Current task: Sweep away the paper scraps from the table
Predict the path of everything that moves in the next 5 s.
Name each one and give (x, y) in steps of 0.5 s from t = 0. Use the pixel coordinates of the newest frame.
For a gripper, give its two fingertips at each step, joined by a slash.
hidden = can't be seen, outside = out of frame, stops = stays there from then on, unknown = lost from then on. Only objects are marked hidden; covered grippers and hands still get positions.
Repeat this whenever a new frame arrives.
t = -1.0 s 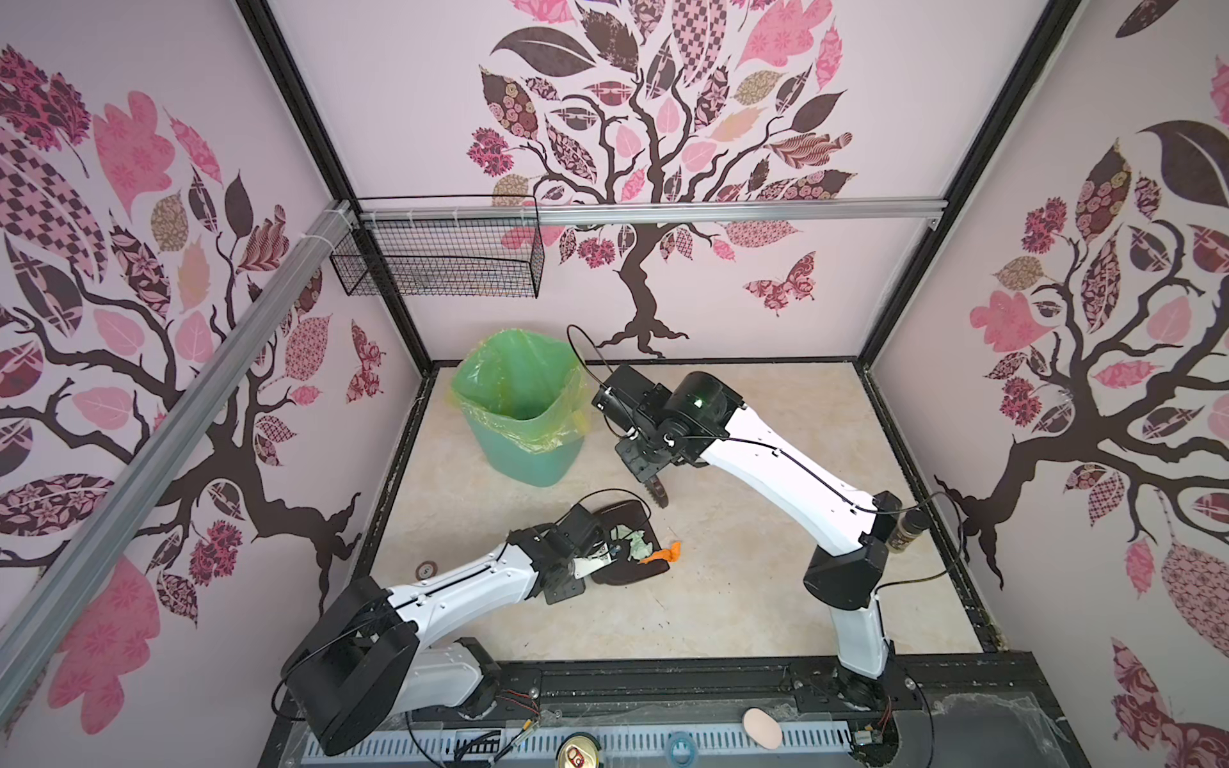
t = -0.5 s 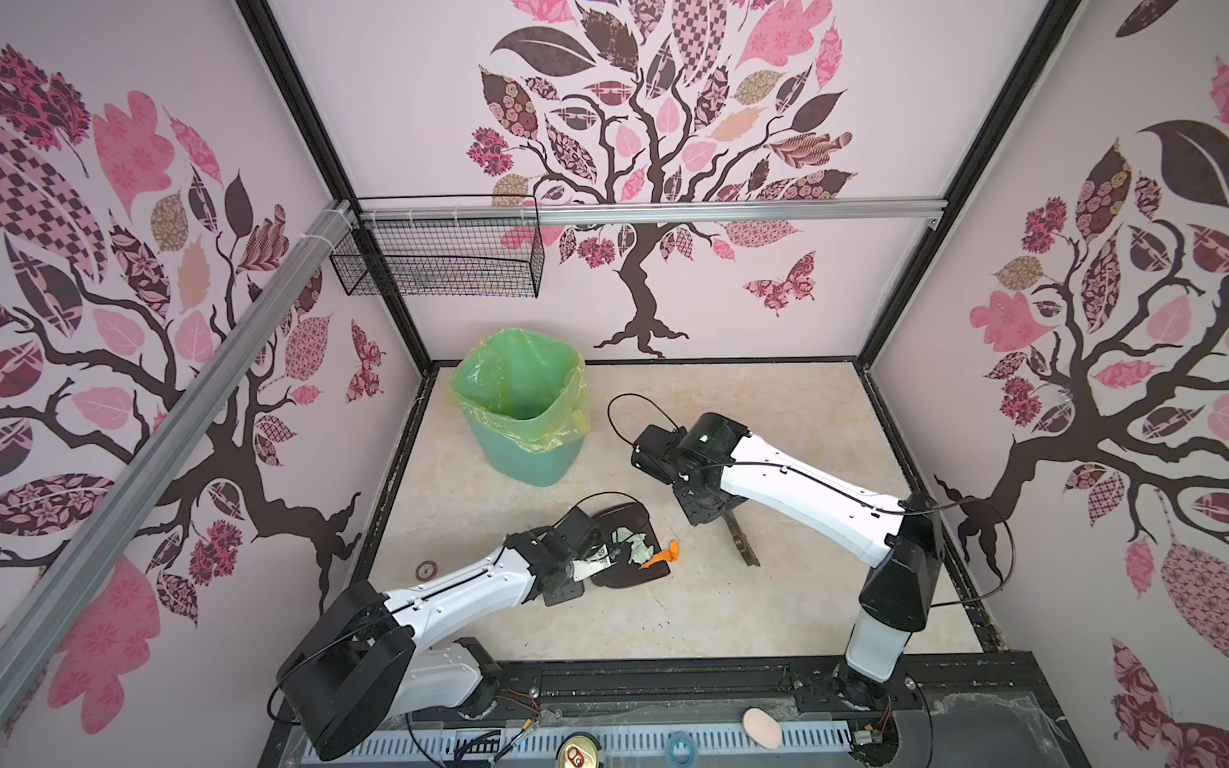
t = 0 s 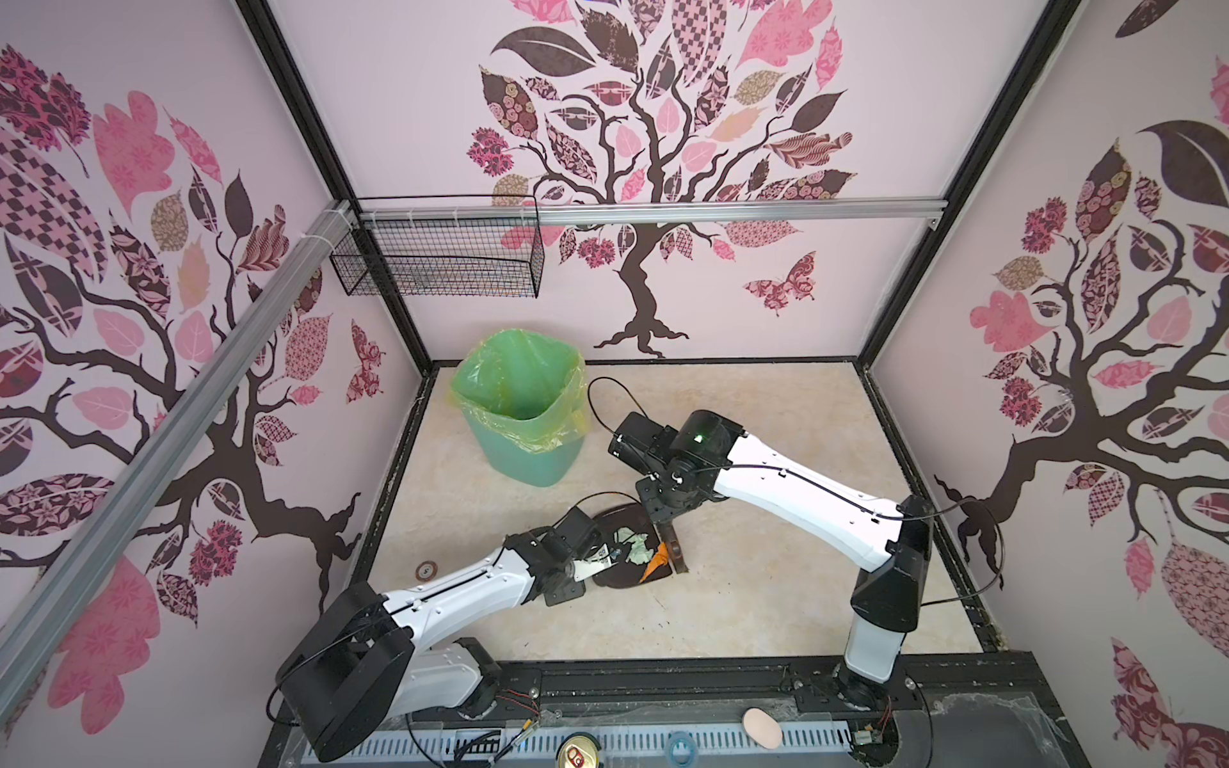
dark brown dustpan: (618, 547) (621, 541) (624, 534) (615, 515) (590, 490) (569, 447) (534, 380) (507, 365) (486, 369) (491, 340) (515, 348)
brown hand brush: (666, 534) (700, 522) (733, 510) (750, 507) (744, 513) (743, 514) (741, 515) (739, 515) (739, 513) (738, 511) (730, 490)
orange paper scrap: (657, 561) (653, 553) (649, 544) (638, 526) (614, 502) (592, 456) (559, 388) (528, 374) (519, 388) hidden hidden
light green paper scraps: (636, 545) (633, 536) (631, 526) (620, 506) (596, 480) (573, 439) (538, 372) (511, 359) (499, 371) hidden hidden
robot's left gripper: (567, 569)/(568, 571) (569, 569)/(569, 571) (571, 564)/(572, 566) (565, 538)/(566, 540) (521, 512)/(521, 514) (502, 471)/(502, 474) (463, 405)/(464, 407) (438, 380)/(438, 382) (421, 370)/(421, 372) (425, 337)/(425, 339) (432, 346)/(433, 348)
robot's right gripper: (663, 505)/(674, 500) (652, 495)/(663, 490) (716, 455)/(729, 453) (752, 488)/(765, 486) (746, 491)/(758, 488) (748, 496)/(759, 493) (743, 495)/(755, 492) (741, 496)/(753, 492) (740, 496)/(751, 492) (737, 495)/(749, 492) (738, 484)/(749, 481)

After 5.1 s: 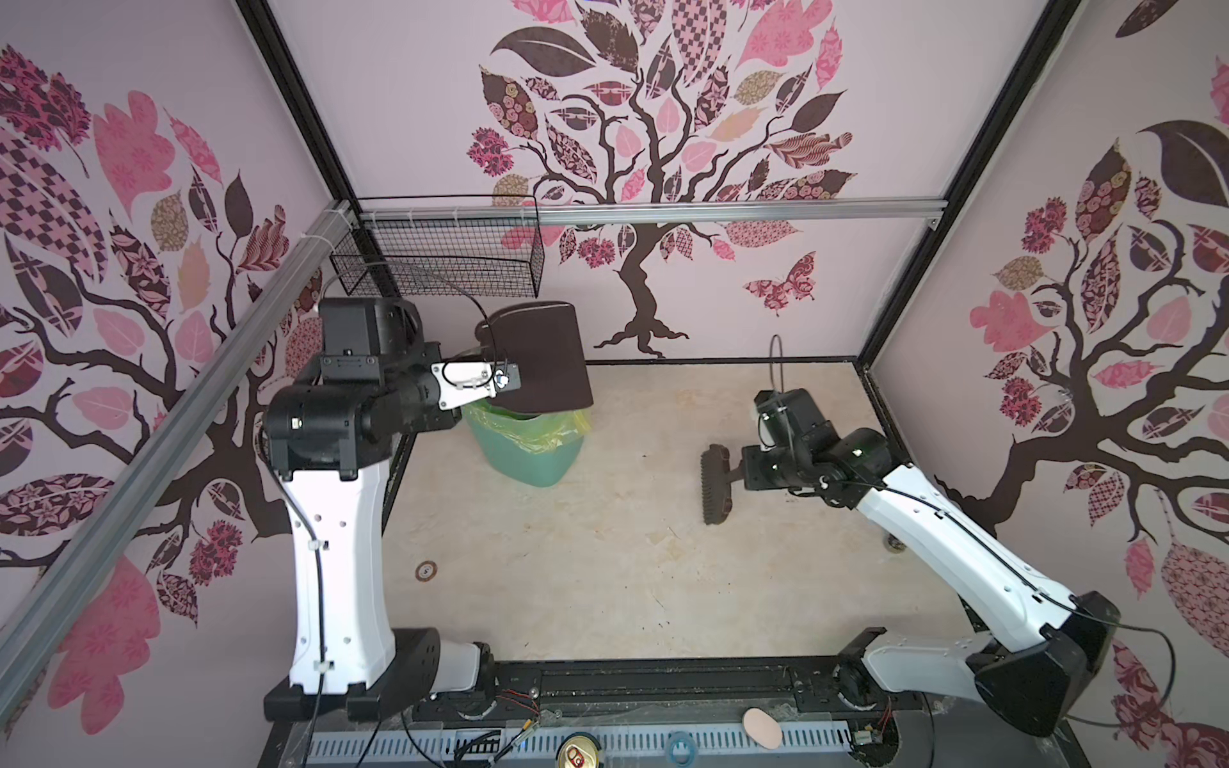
dark brown dustpan: (526, 361) (593, 482) (607, 526) stops
robot's left gripper: (446, 375)/(447, 378) (526, 507)/(527, 509) (554, 549)/(555, 551) (563, 550)/(563, 552) (562, 541)/(570, 565) (543, 480)/(560, 504) (479, 456)/(506, 454) (472, 437)/(502, 431) (469, 437)/(499, 431) (463, 448)/(495, 442) (478, 461)/(513, 457)
robot's right gripper: (741, 467)/(752, 467) (769, 459)/(774, 465) (767, 488)/(772, 495) (770, 500)/(777, 511) (767, 506)/(794, 537) (812, 484)/(851, 513) (812, 471)/(856, 490) (815, 459)/(861, 476) (805, 462)/(851, 475) stops

